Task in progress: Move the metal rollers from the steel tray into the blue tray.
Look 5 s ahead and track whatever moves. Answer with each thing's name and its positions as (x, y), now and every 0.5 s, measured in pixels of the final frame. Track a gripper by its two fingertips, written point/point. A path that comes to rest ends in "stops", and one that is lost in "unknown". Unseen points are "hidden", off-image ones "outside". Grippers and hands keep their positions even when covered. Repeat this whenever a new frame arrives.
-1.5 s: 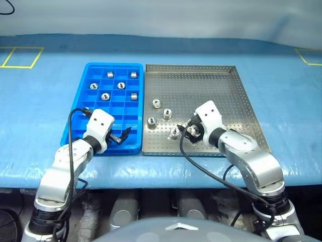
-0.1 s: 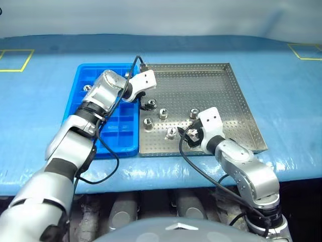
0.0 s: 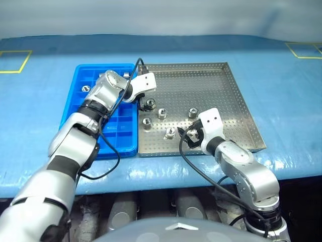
metal roller: (150, 104) (151, 102) (152, 100) (151, 98) (149, 99) (143, 100) (127, 88) (110, 76) hidden hidden hidden
metal roller: (147, 123) (146, 123) (145, 123) (145, 123) (144, 123) (141, 123) (143, 123) (145, 123) (154, 122) (154, 122) (150, 122)
metal roller: (162, 113) (161, 113) (160, 113) (160, 113) (158, 113) (155, 113) (157, 113) (159, 113) (170, 113) (169, 113) (165, 113)
metal roller: (193, 113) (192, 112) (191, 111) (191, 111) (189, 111) (185, 110) hidden hidden (200, 114) (199, 114) (197, 113)
metal roller: (192, 131) (191, 130) (190, 129) (190, 129) (188, 128) (186, 127) hidden hidden hidden (199, 130) (197, 129)
left gripper: (146, 98)/(153, 109) (143, 95)/(150, 104) (140, 92)/(148, 99) (137, 94)/(145, 102) (149, 93)/(156, 99) (140, 96)/(146, 103) (123, 84)/(131, 89) (106, 72)/(115, 76) (85, 94)/(95, 96) (81, 104)/(100, 105) (98, 105)/(122, 108)
right gripper: (177, 127)/(197, 119) (177, 127)/(197, 120) (177, 127)/(197, 121) (177, 127)/(197, 120) (177, 127)/(197, 121) (177, 128)/(196, 122) (170, 124)/(190, 117) (163, 120)/(183, 113) (151, 121)/(170, 107) (151, 123)/(170, 109) (157, 122)/(177, 111)

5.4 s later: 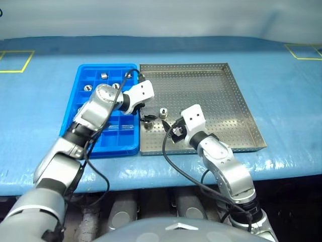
metal roller: (81, 110) (77, 112) (72, 115) hidden (89, 107) (89, 107) (90, 106) (86, 108) (81, 111) (76, 113) (85, 109)
metal roller: (148, 123) (145, 123) (140, 124) (149, 103) (123, 94) hidden hidden hidden hidden (93, 127) (100, 123)
metal roller: (163, 113) (160, 113) (156, 113) (155, 113) (167, 113) (169, 113) (169, 113) (166, 113) (162, 113) (157, 112) (119, 113)
metal roller: hidden (191, 111) (186, 110) (186, 110) (197, 113) (200, 113) (200, 114) (197, 113) (193, 112) (189, 111) (196, 113)
metal roller: hidden hidden hidden hidden (200, 130) (199, 130) (200, 130) (196, 130) (192, 129) (188, 129) (195, 130)
left gripper: (144, 107)/(158, 117) (145, 114)/(149, 128) (140, 118)/(142, 129) (150, 98)/(153, 108) (120, 89)/(128, 94) (102, 111)/(114, 113) (91, 114)/(117, 114) (108, 112)/(131, 113) (131, 110)/(146, 113) (155, 107)/(162, 113) (117, 108)/(127, 113)
right gripper: (162, 120)/(182, 111) (165, 122)/(185, 115) (165, 121)/(185, 116) (166, 118)/(186, 114) (158, 119)/(178, 111) (156, 122)/(176, 112) (157, 122)/(178, 112) (162, 122)/(182, 114) (167, 122)/(187, 115) (172, 122)/(192, 117) (150, 123)/(168, 111)

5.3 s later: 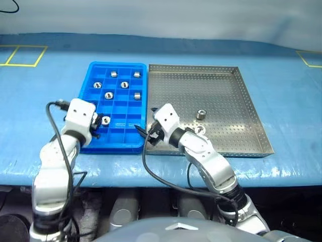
metal roller: (91, 106) (90, 106) (87, 108) (81, 111) (78, 112) (79, 112) (80, 111) hidden hidden (86, 108) (85, 108)
metal roller: (106, 120) hidden hidden hidden hidden (95, 126) hidden hidden hidden hidden hidden
metal roller: (94, 118) hidden hidden hidden hidden (74, 143) hidden hidden hidden hidden (80, 139)
metal roller: hidden hidden (174, 132) (171, 132) (169, 132) (162, 124) (146, 105) (126, 88) (120, 98) (116, 105) hidden
metal roller: (201, 114) (201, 115) (199, 114) (193, 112) (191, 111) (192, 112) (192, 112) (194, 112) (197, 113) stops
metal roller: (200, 131) hidden hidden hidden (190, 129) (191, 129) hidden hidden hidden hidden (195, 130)
left gripper: (91, 111)/(102, 115) (107, 109)/(122, 115) (130, 95)/(151, 105) (158, 104)/(174, 119) (165, 120)/(172, 136) (160, 118)/(163, 135) (143, 99)/(149, 112) (123, 84)/(131, 91) (116, 94)/(125, 101) (112, 99)/(128, 103) (125, 105)/(148, 112)
right gripper: (134, 125)/(151, 108) (142, 126)/(160, 110) (153, 125)/(173, 111) (165, 128)/(186, 117) (171, 136)/(192, 126) (172, 137)/(192, 125) (165, 133)/(185, 121) (157, 129)/(177, 116) (156, 128)/(176, 116) (164, 121)/(186, 111) (181, 109)/(205, 104)

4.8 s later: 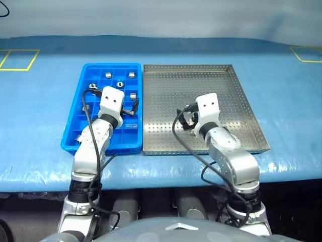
metal roller: (197, 115) (197, 112) (196, 108) (195, 102) (170, 97) (136, 107) (136, 115) (134, 122) (131, 123) (129, 124) (129, 124)
left gripper: (112, 96)/(138, 98) (144, 118)/(163, 134) (153, 124)/(169, 141) (153, 124)/(169, 141) (143, 123)/(162, 137) (128, 128)/(148, 142) (135, 125)/(155, 139) (145, 123)/(164, 139) (150, 124)/(168, 141) (156, 126)/(173, 144) (153, 126)/(171, 143)
right gripper: (178, 109)/(202, 104) (185, 108)/(210, 105) (186, 104)/(205, 101) (186, 99)/(201, 97) (164, 95)/(174, 92) (134, 104)/(145, 98) (152, 101)/(169, 96) (180, 107)/(201, 101) (181, 117)/(200, 112) (182, 127)/(200, 124) (187, 125)/(198, 123)

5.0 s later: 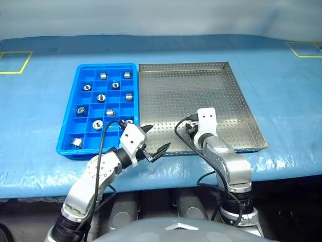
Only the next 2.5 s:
metal roller: (81, 111) (89, 107) (104, 101) (107, 100) (99, 103) (87, 108)
metal roller: (97, 125) (104, 122) (117, 117) (120, 116) hidden hidden
metal roller: (76, 143) (84, 138) (96, 131) (99, 129) (92, 133) (82, 139)
metal roller: (110, 112) (117, 110) hidden (133, 107) (126, 108) (116, 110)
metal roller: (129, 124) (134, 122) (147, 120) hidden hidden (132, 122)
metal roller: (194, 127) (155, 105) (134, 127) (131, 133) (124, 135) (116, 136)
left gripper: (153, 126)/(171, 143) (130, 124)/(149, 138) (110, 137)/(133, 148) (107, 137)/(131, 149) (109, 126)/(132, 137) (107, 112)/(130, 122)
right gripper: (187, 125)/(198, 123) (148, 104)/(158, 100) (128, 127)/(138, 121) (124, 134)/(139, 125) (138, 130)/(158, 120) (165, 124)/(186, 113)

